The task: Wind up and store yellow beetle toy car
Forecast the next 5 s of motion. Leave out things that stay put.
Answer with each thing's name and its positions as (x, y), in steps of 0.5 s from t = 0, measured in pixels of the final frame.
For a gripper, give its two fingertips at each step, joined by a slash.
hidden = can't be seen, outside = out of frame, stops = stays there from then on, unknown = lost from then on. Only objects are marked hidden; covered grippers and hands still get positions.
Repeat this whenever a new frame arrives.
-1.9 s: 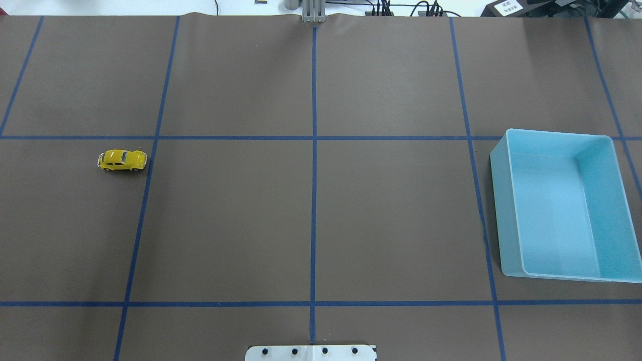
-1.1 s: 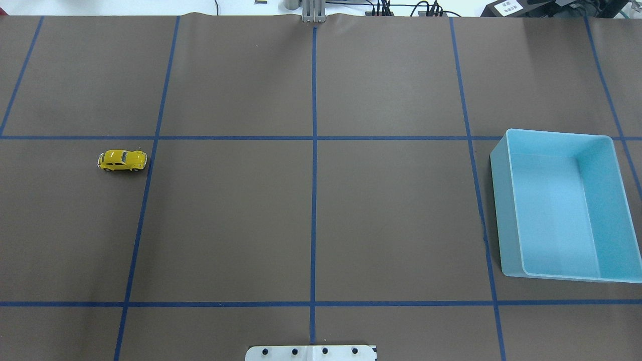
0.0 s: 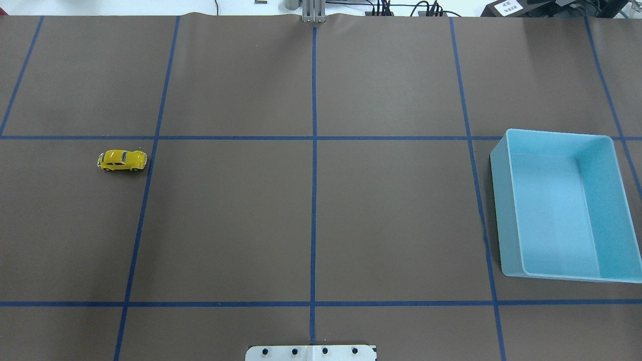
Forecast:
robot's left gripper: outside outside outside/(15, 144) (35, 125)/(51, 158) (73, 136)/(72, 175) (111, 130)/(108, 165) (124, 124)/(121, 157) (126, 130)/(123, 162) (131, 140)/(128, 170) (134, 149)/(132, 167) (141, 147)/(139, 164)

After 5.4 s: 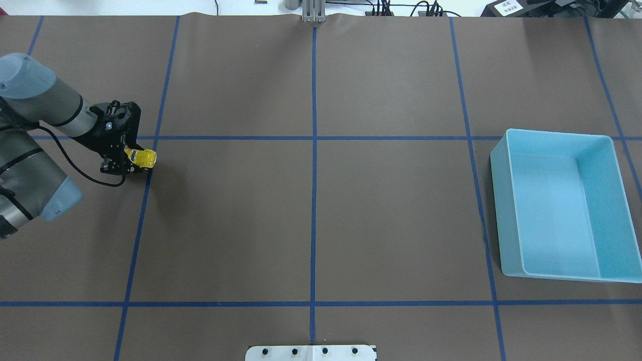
yellow beetle toy car: (133, 158) (135, 160) (129, 161) (113, 163) (94, 160) (74, 161) (54, 163) (36, 161) (17, 162) (18, 166) (88, 179)
robot's left gripper: (144, 148)/(141, 165) (147, 150)/(143, 167) (142, 151)/(138, 168) (125, 154)/(121, 171) (107, 150)/(102, 167) (86, 151)/(80, 168) (66, 153)/(59, 170) (48, 152)/(40, 169) (27, 152)/(19, 169) (13, 150)/(0, 175) (6, 147)/outside

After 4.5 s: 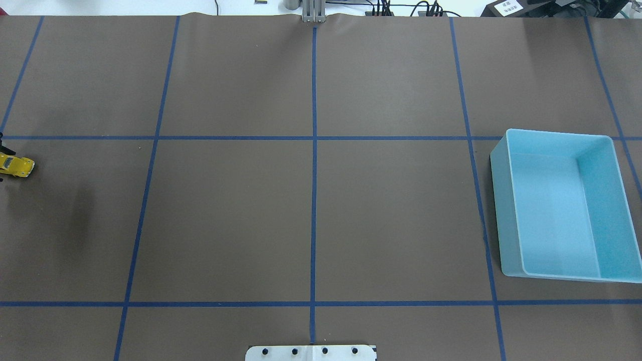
yellow beetle toy car: (12, 165) (83, 178) (195, 199) (293, 216) (328, 222) (333, 223) stops
robot's left gripper: (14, 150)/(2, 174) (6, 147)/outside (5, 145)/outside (12, 135)/(0, 167) (20, 120)/(21, 148) (17, 119)/(34, 135) outside/(24, 120) outside outside outside outside
robot's right gripper: outside outside outside outside outside outside (631, 116)/outside (582, 114)/(618, 104) (521, 119)/(554, 103) (441, 149)/(471, 127) (365, 214)/(388, 182)

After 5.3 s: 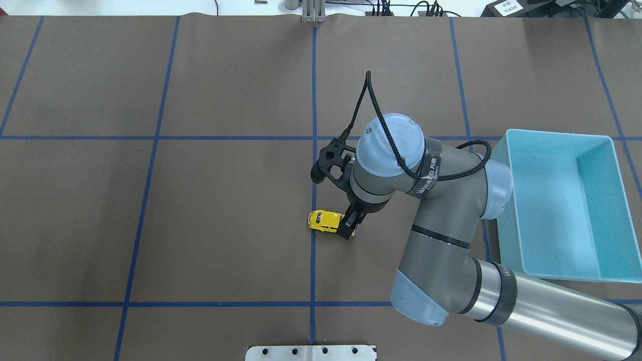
yellow beetle toy car: (333, 223) (333, 223) (332, 223) (327, 228) (361, 206) (404, 187) (506, 192) (558, 199) (561, 199) (555, 202) (546, 209)
robot's right gripper: (349, 228)/(370, 195) (333, 235)/(351, 203) (327, 248)/(344, 215) (326, 244)/(337, 220) (332, 231)/(339, 217) (404, 191)/(413, 175) (520, 196)/(525, 179) (588, 210)/(590, 192) (573, 204)/(574, 190) (569, 207)/(570, 193) (558, 215)/(558, 201)

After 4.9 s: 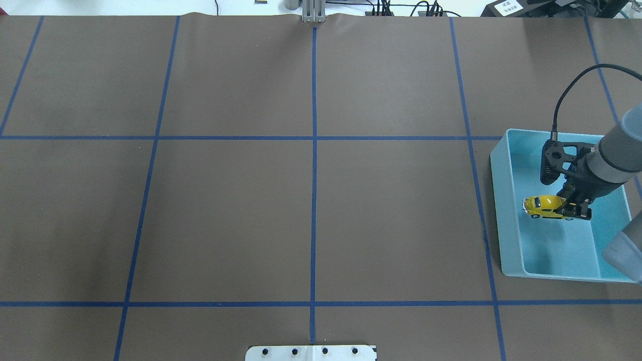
robot's right gripper: (560, 213)/(561, 199) (553, 218)/(553, 202) (570, 225)/(570, 190) outside outside outside outside outside outside stops

